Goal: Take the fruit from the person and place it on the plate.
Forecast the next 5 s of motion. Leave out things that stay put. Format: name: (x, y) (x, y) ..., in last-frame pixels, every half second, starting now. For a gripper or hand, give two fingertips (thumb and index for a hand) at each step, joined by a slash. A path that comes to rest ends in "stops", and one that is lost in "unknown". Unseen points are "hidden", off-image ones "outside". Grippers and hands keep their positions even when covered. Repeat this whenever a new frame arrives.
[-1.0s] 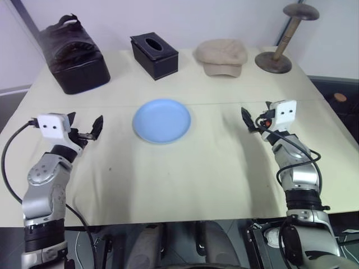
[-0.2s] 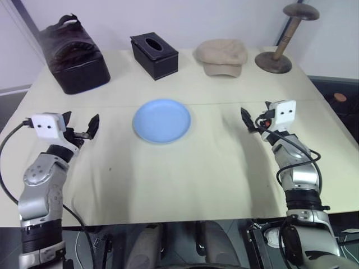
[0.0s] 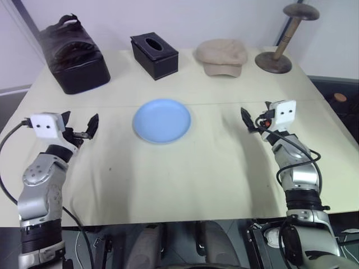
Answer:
green apple: hidden hidden (243, 49) (226, 64) (220, 70) (223, 71) (224, 71) (222, 71) (177, 108) (168, 122) (180, 115)
left gripper: (70, 111)/(98, 113) (70, 110)/(97, 113) (70, 110)/(97, 113) (91, 100)/(115, 110) (107, 90)/(126, 104) (107, 93)/(127, 107) (107, 97)/(127, 110) (105, 98)/(126, 110) (103, 127)/(123, 140) (104, 130)/(125, 142) (78, 109)/(103, 117)
right gripper: (241, 107)/(265, 101) (241, 107)/(265, 101) (241, 107)/(265, 101) (235, 107)/(256, 98) (231, 102)/(251, 93) (222, 90)/(240, 81) (213, 77)/(229, 68) (206, 76)/(223, 67) (165, 116)/(179, 103) (157, 124)/(171, 108) (190, 68)/(212, 57)
human hand: outside outside (252, 34)/(220, 46) (233, 52)/(203, 58) (227, 61)/(196, 64) (231, 62)/(197, 66) (234, 63)/(197, 67) (233, 64)/(192, 66) (324, 101)/(315, 98) outside outside

